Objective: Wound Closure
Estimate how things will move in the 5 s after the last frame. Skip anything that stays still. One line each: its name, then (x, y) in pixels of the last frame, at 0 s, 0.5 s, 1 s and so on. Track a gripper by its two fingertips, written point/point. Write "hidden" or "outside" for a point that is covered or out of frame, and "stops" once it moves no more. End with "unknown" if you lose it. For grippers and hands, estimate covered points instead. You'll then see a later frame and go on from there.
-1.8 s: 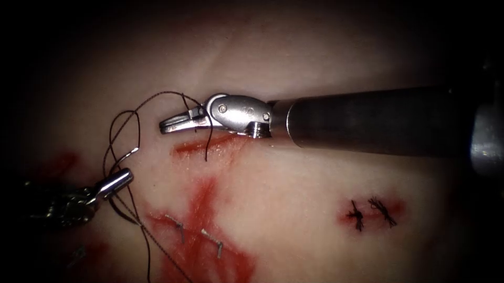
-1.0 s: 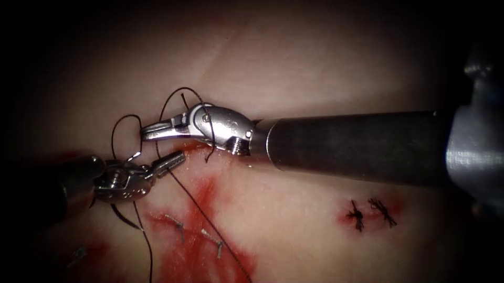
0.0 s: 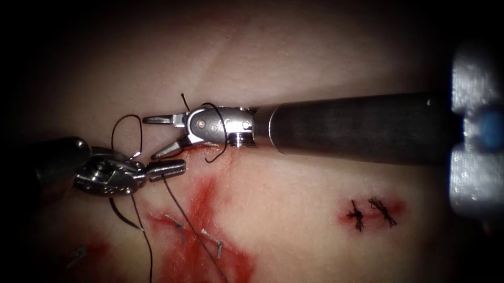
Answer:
black suture thread: (173, 177) (174, 185) (176, 187) (177, 186) (177, 186) (179, 188) (182, 190) (192, 190) stops
curved suture needle: (121, 191) (125, 200) (130, 209) (132, 212) (132, 212) (132, 212) (132, 212) (135, 216) (139, 223) stops
left gripper: (184, 164)/(184, 170) (176, 138)/(176, 145) (175, 116)/(175, 124) (174, 118)/(174, 124) (175, 129)/(174, 135) (178, 137)/(177, 143) (182, 144)/(182, 150) (186, 159)/(188, 165) (189, 163)/(192, 169) (189, 159)/(191, 165) (187, 155)/(189, 161)
right gripper: (143, 120)/(152, 157) (152, 133)/(160, 171) (156, 152)/(171, 186) (155, 157)/(176, 190) (155, 149)/(177, 183) (164, 142)/(186, 176) (171, 131)/(190, 165) (177, 124)/(187, 157) (185, 113)/(184, 144) (191, 105)/(185, 135) (190, 100)/(183, 126)

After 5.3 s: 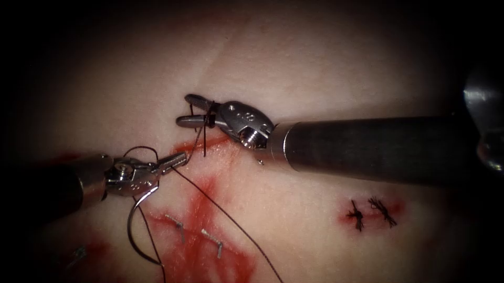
black suture thread: (193, 187) (187, 197) (177, 174) (177, 153) (187, 143) (211, 141) (218, 141) (218, 141) (223, 141) (228, 141) (229, 141)
curved suture needle: (140, 225) (140, 225) (156, 246) (174, 265) (179, 268) (184, 267) stops
left gripper: (184, 154)/(187, 160) (173, 141)/(176, 148) (141, 75)/(143, 82) (132, 14)/(134, 21) outside outside outside outside outside outside outside
right gripper: (185, 97)/(176, 121) (196, 117)/(195, 121) (199, 136)/(198, 141) (202, 150)/(200, 155) (200, 166)/(198, 171) (203, 175)/(201, 181) (206, 178)/(203, 182) (201, 202)/(199, 209) (212, 181)/(205, 202) (224, 154)/(213, 185) (220, 152)/(213, 172)

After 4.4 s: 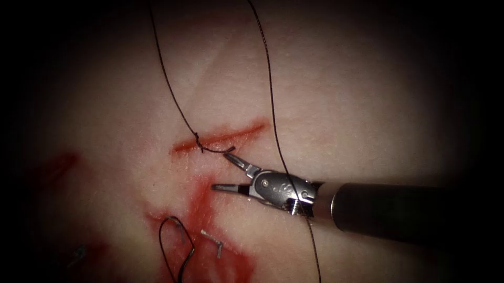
black suture thread: (228, 141) (229, 141) (230, 141) (230, 141) (229, 141) (228, 141) (228, 142) (212, 160) (185, 187) (181, 187) (185, 185)
left gripper: outside outside outside outside outside outside outside outside (146, 35)/(149, 44) (142, 130)/(143, 140) (172, 175)/(172, 183)
right gripper: (224, 154)/(213, 187) (221, 153)/(213, 174) (217, 151)/(213, 162) (219, 157)/(217, 163) (212, 168)/(209, 174) (207, 169)/(205, 175) (207, 173)/(203, 187) (214, 167)/(207, 194) (222, 155)/(216, 190) (187, 137)/(184, 172) (143, 119)/(142, 125)

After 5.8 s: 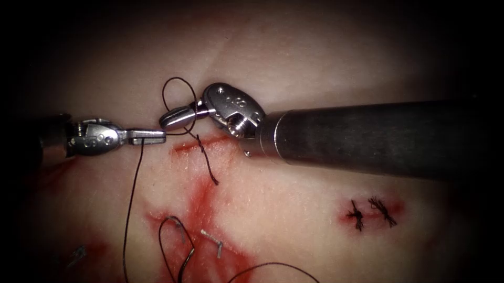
black suture thread: (181, 189) (184, 200) (186, 206) (186, 207) (186, 207) (186, 207) (190, 210) (195, 215) (191, 220) stops
left gripper: (165, 134)/(165, 141) (176, 127)/(176, 134) (173, 127)/(173, 134) (169, 135)/(169, 142) (169, 139)/(169, 146) (170, 145)/(170, 152) (175, 168)/(175, 175) (184, 202)/(184, 208) outside outside outside
right gripper: (160, 121)/(163, 128) (184, 160)/(189, 165) (185, 171)/(218, 189) (195, 176)/(229, 186) (194, 180)/(225, 186) (201, 181)/(214, 185) (202, 175)/(206, 177) (197, 159)/(202, 163) (192, 146)/(197, 150) (188, 134)/(193, 138) (186, 129)/(191, 133)

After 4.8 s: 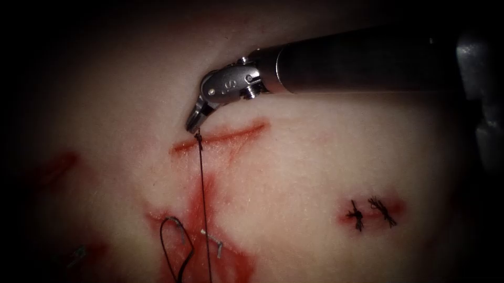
black suture thread: (191, 220) (189, 220) (188, 220) (187, 217) (186, 208) (180, 216) (185, 210) (191, 203) stops
left gripper: outside outside outside outside outside (150, 192)/(150, 202) (164, 145)/(163, 155) (177, 111)/(177, 121) (176, 99)/(175, 107) (169, 102)/(168, 110) (163, 115)/(162, 122)
right gripper: (187, 129)/(191, 133) (185, 128)/(190, 132) (184, 128)/(188, 132) (188, 118)/(196, 129) (200, 94)/(219, 125) (185, 130)/(187, 135) (168, 146)/(168, 152) (152, 158)/(154, 164) (141, 163)/(143, 170) (141, 162)/(143, 169) (152, 151)/(153, 160)

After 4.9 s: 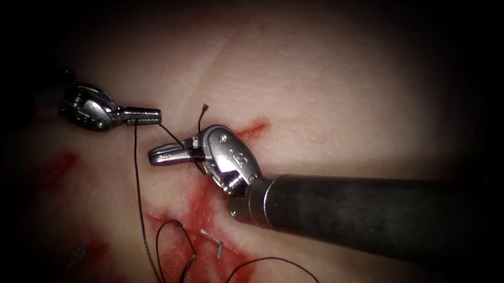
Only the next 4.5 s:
black suture thread: (189, 204) (193, 202) (197, 199) (201, 197) (204, 202) stops
left gripper: (161, 113)/(160, 120) (172, 123)/(171, 130) (183, 133)/(182, 139) (193, 144)/(193, 150) (204, 160)/(204, 166) (211, 159)/(211, 165) (214, 157)/(214, 163) (214, 158)/(214, 165) (210, 159)/(210, 165) (201, 155)/(201, 160)
right gripper: (150, 155)/(151, 162) (163, 134)/(162, 152) (176, 114)/(172, 141) (187, 98)/(181, 132) (195, 101)/(185, 129) (202, 100)/(189, 123) (205, 99)/(190, 120) (203, 101)/(188, 121) (201, 101)/(188, 118) (198, 108)/(195, 112)

